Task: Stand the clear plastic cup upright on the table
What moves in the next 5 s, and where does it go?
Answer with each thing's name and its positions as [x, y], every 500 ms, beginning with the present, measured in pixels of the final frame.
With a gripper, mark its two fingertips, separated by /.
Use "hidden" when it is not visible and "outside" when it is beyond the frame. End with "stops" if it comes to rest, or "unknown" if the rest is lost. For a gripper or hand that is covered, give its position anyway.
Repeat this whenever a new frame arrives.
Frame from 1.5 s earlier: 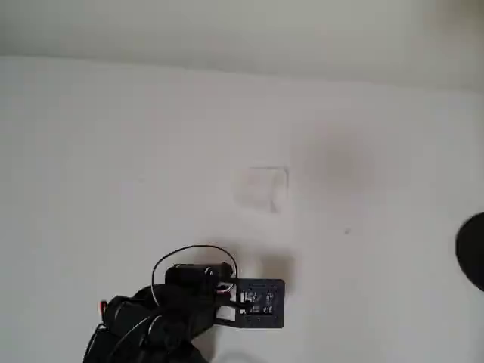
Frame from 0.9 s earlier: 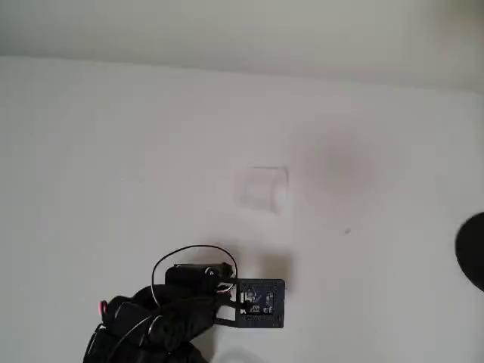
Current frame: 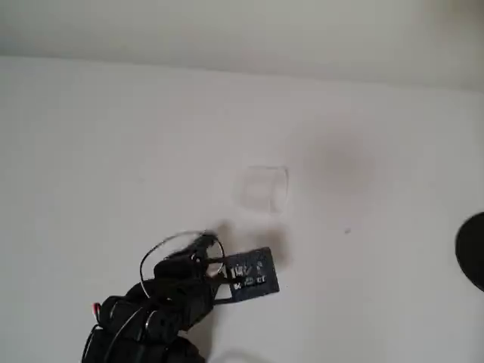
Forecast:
clear plastic cup: [263, 189] [263, 189] [263, 189] [264, 187] [265, 175] [268, 129] [255, 146] [249, 175] [247, 180] stops
gripper: [224, 251]/[218, 225] [231, 218]/[233, 155] [251, 189]/[266, 135] [269, 201]/[284, 159] [268, 177]/[269, 143] [280, 90]/[255, 56] [269, 131]/[232, 118] [265, 171]/[232, 165] [268, 181]/[210, 173] [271, 185]/[206, 171] [268, 174]/[194, 149]

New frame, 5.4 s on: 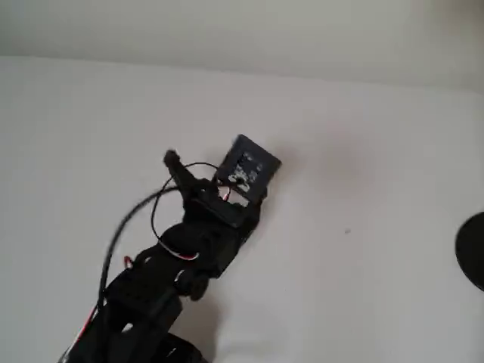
gripper: [255, 173]/[183, 122] [239, 223]/[238, 216] [244, 269]/[244, 269] stops

